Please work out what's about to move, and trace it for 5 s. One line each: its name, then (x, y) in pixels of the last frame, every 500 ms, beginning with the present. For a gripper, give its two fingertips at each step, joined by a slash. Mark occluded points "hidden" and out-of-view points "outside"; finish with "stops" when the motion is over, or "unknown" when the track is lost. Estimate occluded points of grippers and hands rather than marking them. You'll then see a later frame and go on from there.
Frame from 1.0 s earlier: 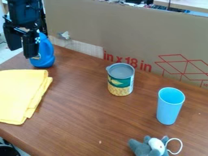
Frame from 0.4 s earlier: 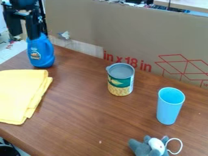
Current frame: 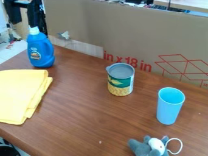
blue detergent bottle: (40, 48) (40, 48) (40, 48) (40, 48) (40, 48) (41, 48) (50, 56) (70, 77) (90, 98) (87, 112) (83, 114)
black robot gripper: (16, 22)/(34, 26) (15, 17)/(32, 23) (16, 21)/(33, 25) (18, 27)/(35, 30) (24, 29)/(38, 32) (28, 31)/(38, 32) (38, 36)/(48, 38) (60, 54)/(69, 58) (83, 71)/(91, 77) (80, 85)/(89, 93) (69, 83)/(78, 92)

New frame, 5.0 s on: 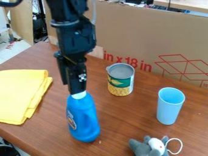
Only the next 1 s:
black robot gripper: (69, 83)/(78, 92) (35, 63)/(48, 75) (6, 53)/(13, 67)

